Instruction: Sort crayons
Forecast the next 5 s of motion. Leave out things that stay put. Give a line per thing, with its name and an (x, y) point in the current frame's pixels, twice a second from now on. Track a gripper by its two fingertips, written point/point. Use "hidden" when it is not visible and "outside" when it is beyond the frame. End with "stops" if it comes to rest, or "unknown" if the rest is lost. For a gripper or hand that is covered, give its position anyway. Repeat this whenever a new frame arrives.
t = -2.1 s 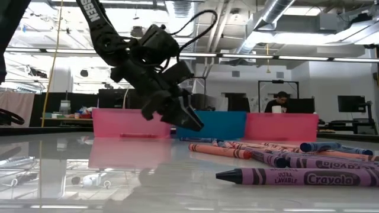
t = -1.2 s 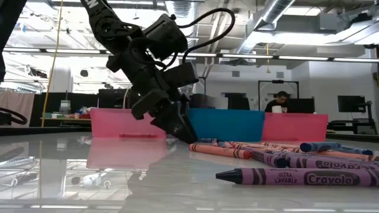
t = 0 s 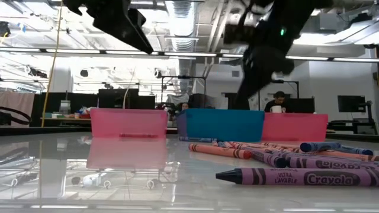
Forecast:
blue plastic bin: (221, 125) (219, 125) (214, 125) stops
blue crayon: (198, 140) (198, 140) (198, 140) (198, 140) (198, 140) (199, 137) (199, 132) (216, 105) (245, 63) (250, 87) (255, 111)
robot's left gripper: (152, 52)/(147, 50) (145, 52)/(140, 51) (135, 56)/(129, 54) (129, 58)/(123, 57) (127, 67)/(121, 65) (124, 62)/(119, 60) (123, 61)/(117, 59) (120, 57)/(114, 55) stops
robot's right gripper: (236, 102)/(236, 102) (223, 117)/(223, 117) (203, 113)/(203, 113) (194, 97)/(194, 97) (200, 127)/(204, 124) (203, 145)/(207, 141) (205, 142)/(205, 142) (201, 89)/(201, 89) (247, 63)/(247, 63) (264, 91)/(264, 91) (257, 111)/(257, 111)

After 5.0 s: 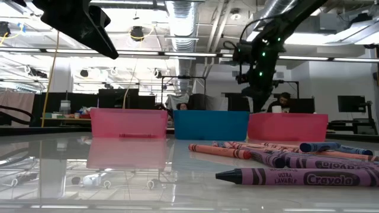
robot's left gripper: (118, 55)/(113, 53) (119, 54)/(114, 52) (116, 49)/(110, 46) (101, 21)/(91, 16) (100, 20)/(90, 14) (98, 23)/(90, 17) (104, 58)/(101, 57) (108, 61)/(106, 57) (108, 62)/(106, 57) (107, 61)/(104, 57) (110, 21)/(105, 13)
robot's right gripper: (257, 111)/(257, 111) (254, 118)/(255, 117) (242, 109)/(244, 108) (215, 89)/(214, 89) (217, 124)/(216, 123) (210, 122)/(210, 121) (200, 77)/(200, 78) (280, 91)/(280, 93) (286, 136)/(287, 134) (281, 123)/(284, 121) (269, 44)/(274, 52)

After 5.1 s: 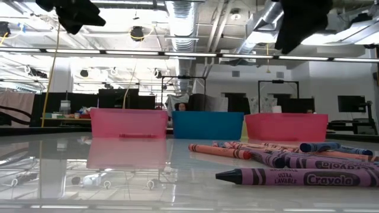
blue crayon: (320, 146) (320, 146) (320, 146) (320, 146) (320, 146) (318, 145) (317, 144) (315, 143) (315, 144) (316, 145) (296, 144)
blue crayon: (351, 150) (351, 150) (351, 150) (351, 150) (351, 150) (351, 150) (351, 150) (352, 150) (356, 150) (361, 150) (364, 150)
robot's left gripper: (105, 21)/(101, 13) (98, 34)/(92, 24) (100, 37)/(95, 28) (99, 41)/(95, 32) (101, 42)/(97, 34) stops
robot's right gripper: (278, 47)/(283, 53) (277, 78)/(283, 83) (275, 127)/(281, 125) (277, 142)/(284, 139) (284, 152)/(287, 149) (283, 151)/(283, 151) (269, 123)/(270, 123) (272, 133)/(281, 135) (285, 154)/(292, 153) (284, 152)/(284, 152) (224, 119)/(224, 119)

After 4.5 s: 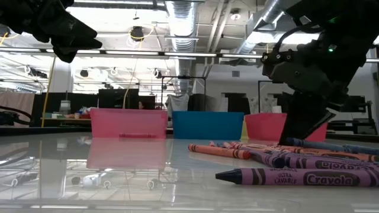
blue crayon: (316, 145) (296, 144) (276, 143) (261, 141) (250, 139) (246, 139) stops
robot's left gripper: (100, 43)/(96, 34) (101, 43)/(98, 35) (102, 44)/(100, 37) (102, 46)/(100, 38) (102, 47)/(100, 40) (100, 47)/(98, 39) (100, 48)/(97, 40) (99, 48)/(96, 40) (99, 49)/(96, 41) (98, 53)/(95, 44) (98, 53)/(95, 45)
robot's right gripper: (284, 152)/(284, 152) (224, 119)/(224, 119) (165, 63)/(165, 63) (139, 74)/(139, 74) (148, 95)/(151, 96) (167, 86)/(169, 87) (257, 117)/(256, 115) (258, 129)/(256, 125) (248, 129)/(246, 124) (249, 131)/(247, 127) (248, 142)/(245, 137)

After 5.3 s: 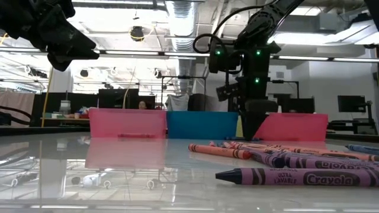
blue crayon: (243, 138) (245, 138) (256, 126) (245, 74) (261, 83) (258, 109) hidden hidden hidden hidden hidden
robot's right gripper: (250, 143)/(247, 140) (251, 142)/(250, 142) (258, 126)/(258, 126) (247, 75)/(247, 75) (263, 84)/(263, 83) (262, 108)/(262, 108) (257, 125)/(257, 124) (254, 123)/(256, 121) (233, 89)/(236, 89) (264, 66)/(268, 69) (343, 95)/(351, 95)

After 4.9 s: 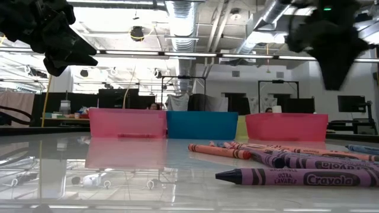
blue crayon: (367, 150) (367, 150) (367, 150) (366, 150) (365, 149) (332, 143) (262, 115) (237, 87) (248, 85) (251, 97) (253, 109)
robot's left gripper: (97, 60)/(96, 52) (97, 60)/(96, 52) (96, 61)/(96, 52) (96, 61)/(96, 52) (95, 65)/(95, 56) (95, 68)/(95, 60) (94, 80)/(95, 73) (93, 35)/(90, 22) (81, 51)/(79, 43) stops
robot's right gripper: (331, 88)/(337, 88) (362, 117)/(374, 120) (352, 115)/(364, 119) outside outside (324, 151)/(324, 151) (248, 113)/(248, 113) (222, 80)/(222, 80) (246, 84)/(246, 84) (247, 95)/(247, 95) (251, 112)/(251, 112)

